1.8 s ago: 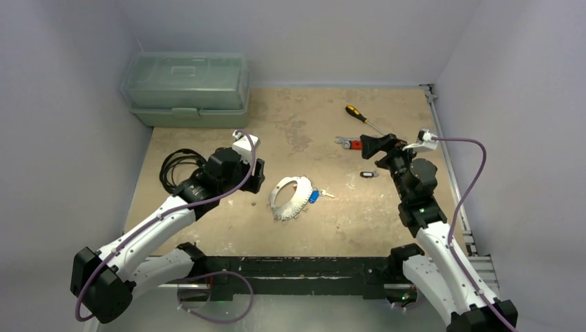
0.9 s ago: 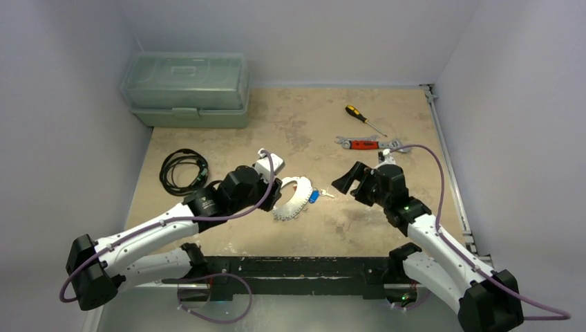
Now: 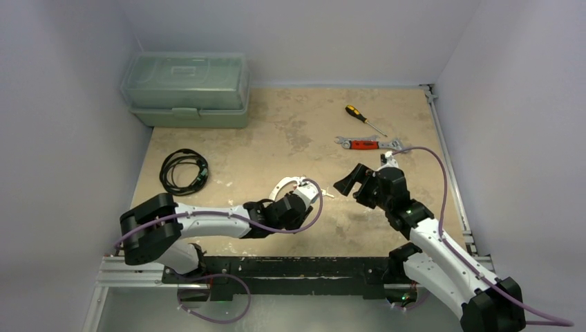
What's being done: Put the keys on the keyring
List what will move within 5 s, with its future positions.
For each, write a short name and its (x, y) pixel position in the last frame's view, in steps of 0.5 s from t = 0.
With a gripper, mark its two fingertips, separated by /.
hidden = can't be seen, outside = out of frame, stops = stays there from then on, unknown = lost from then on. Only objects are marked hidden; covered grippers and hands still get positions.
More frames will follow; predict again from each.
large metal keyring plate with blue and red tagged keys: (291, 197) (291, 197) (291, 197) (294, 196) (298, 194) (295, 196) (290, 200) (294, 210) (294, 212) (297, 217) (302, 217)
robot's left gripper: (295, 213)/(302, 219) (299, 213)/(305, 218) (300, 212)/(304, 215) (302, 211)/(303, 213) (304, 209)/(305, 210) (295, 206)/(296, 207) (289, 194)/(290, 195) (293, 196)/(294, 197) (297, 201)/(298, 203) (300, 208)/(301, 210) (302, 208)/(303, 209)
robot's right gripper: (335, 184)/(354, 192) (335, 185)/(353, 193) (335, 185)/(353, 193) (335, 185)/(353, 194) (334, 182)/(353, 185) (330, 185)/(343, 175) (329, 192)/(337, 173) (324, 203)/(327, 182) (310, 216)/(308, 199) (309, 217)/(306, 203) (308, 217)/(305, 207)

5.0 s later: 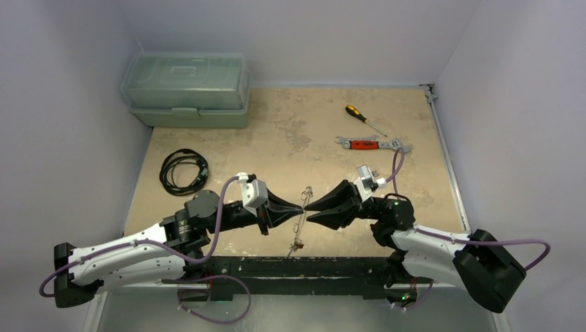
large metal keyring plate with blue and red tagged keys: (302, 216) (299, 214) (299, 215) (301, 216) (302, 216) (300, 216) (303, 220) (314, 208) (307, 194) (308, 189) (329, 167)
robot's left gripper: (302, 208)/(303, 209) (304, 206)/(305, 208) (305, 206)/(305, 207) (304, 207)/(305, 208) (304, 206)/(305, 208) (304, 205)/(305, 206) (300, 195)/(305, 211) (275, 174)/(294, 193) (249, 166)/(278, 180) (243, 166)/(271, 179) (252, 170)/(278, 184)
robot's right gripper: (308, 217)/(305, 207) (306, 216)/(305, 209) (305, 214)/(304, 210) (306, 212)/(306, 209) (305, 212)/(305, 210) (305, 211)/(304, 210) (307, 209)/(307, 209) (318, 202)/(318, 201) (313, 187)/(313, 186) (303, 192)/(303, 191) (324, 164)/(324, 164)

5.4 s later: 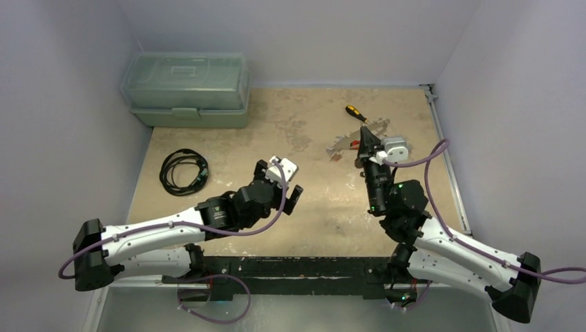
large metal keyring plate with blue and red tagged keys: (358, 136) (387, 126) (411, 127) (433, 130) (432, 131) (420, 136) (396, 142) (396, 146) (397, 149) (394, 148) (393, 150)
key with black tag: (368, 174) (368, 174) hidden hidden hidden hidden hidden hidden hidden hidden (312, 191)
robot's left gripper: (276, 174)/(298, 190) (329, 177)/(342, 199) (365, 171)/(373, 192) (380, 162)/(387, 177) (376, 173)/(376, 174) (331, 186)/(331, 186) (318, 170)/(328, 181) (329, 172)/(339, 177) (328, 172)/(333, 174) (331, 172)/(333, 172) (318, 180)/(319, 180)
robot's right gripper: (363, 125)/(363, 125) (397, 106)/(397, 106) (428, 104)/(429, 104) (440, 106)/(441, 106) (440, 109)/(441, 109) (427, 113)/(427, 113) (401, 122)/(402, 122) (402, 126)/(402, 126) stops

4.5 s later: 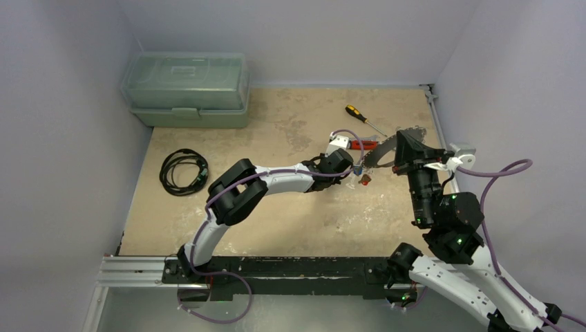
large metal keyring plate with blue and red tagged keys: (395, 148) (393, 150) (376, 155) (351, 162) (331, 175) (319, 187) (309, 199) (303, 217) (294, 223) (294, 226) (297, 228)
key with black tag: hidden (312, 191) (293, 201) (276, 204) (276, 201) (277, 206) (277, 214) (278, 218) (287, 219) (288, 220) (290, 223)
robot's left gripper: (331, 172)/(333, 172) (319, 179)/(320, 180) (289, 200)/(290, 200) (275, 200)/(276, 200) (274, 195)/(275, 196) (282, 207)/(282, 209) (275, 206)/(276, 208) (277, 214)/(277, 216) (287, 218)/(286, 219) (288, 217)/(287, 218) (290, 221)/(290, 223)
robot's right gripper: (399, 129)/(400, 129) (399, 130)/(400, 130) (380, 135)/(380, 135) (352, 147)/(352, 147) (332, 163)/(332, 163) (318, 179)/(318, 179) (310, 190)/(311, 190) (305, 208)/(305, 208) (299, 220)/(299, 219) stops

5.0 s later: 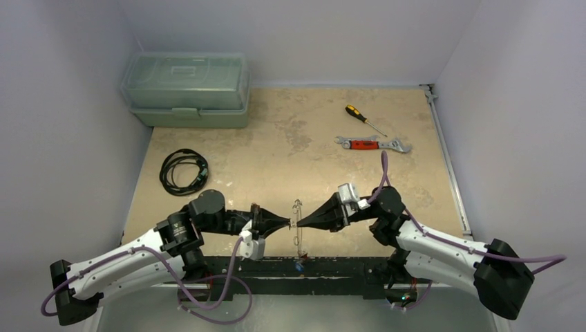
large metal keyring plate with blue and red tagged keys: (298, 228) (294, 227) (294, 228) (294, 227) (295, 226) (296, 225) (295, 220) (299, 213) (306, 208) (310, 205) (310, 204)
key with black tag: (290, 224) (291, 224) (291, 225) (291, 226) (291, 226) (291, 226) (293, 223) (296, 214) (301, 205) (305, 203) (306, 204)
robot's left gripper: (290, 221)/(290, 223) (290, 222)/(290, 224) (290, 223)/(290, 225) (290, 223)/(290, 225) (290, 223)/(290, 225) (290, 221)/(289, 228) (289, 213)/(289, 226) (296, 195)/(298, 208) (298, 199)/(299, 209) (299, 197)/(300, 206) (306, 195)/(307, 201)
robot's right gripper: (297, 223)/(297, 223) (296, 223)/(296, 223) (296, 222)/(296, 222) (297, 222)/(297, 221) (298, 220)/(298, 220) (298, 219)/(298, 219) (299, 215)/(299, 215) (301, 206)/(301, 206) (309, 197)/(309, 196) stops

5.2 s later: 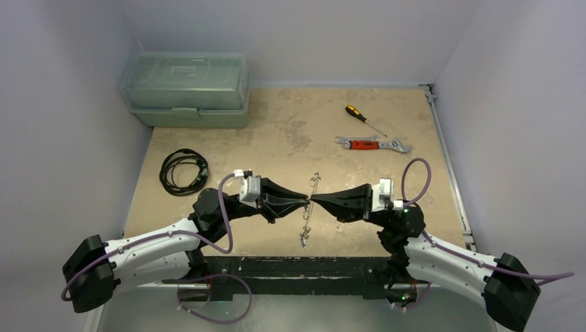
large metal keyring plate with blue and red tagged keys: (310, 204) (311, 203) (303, 198) (288, 187) (288, 209) (287, 213) (287, 214) (287, 215) (288, 211) (294, 210) (294, 210)
key with black tag: (307, 205) (307, 204) (300, 199) (286, 188) (287, 210) (285, 214) (284, 215) (283, 216) (285, 211) (290, 212) (291, 211)
robot's left gripper: (308, 196)/(309, 200) (310, 197)/(310, 199) (303, 189)/(304, 190) (288, 181)/(289, 183) (287, 206)/(287, 208) (286, 211)/(286, 212) (286, 211)/(286, 213) (286, 211)/(286, 213) (277, 187)/(283, 216) (278, 190)/(284, 213) (289, 201)/(291, 210)
robot's right gripper: (313, 196)/(313, 195) (313, 196)/(313, 195) (311, 198)/(317, 175) (299, 198)/(311, 167) (293, 214)/(294, 198) (289, 214)/(289, 205) (287, 214)/(288, 208) (287, 211)/(287, 211) (289, 208)/(289, 208) (296, 207)/(296, 206) (296, 205)/(296, 205)

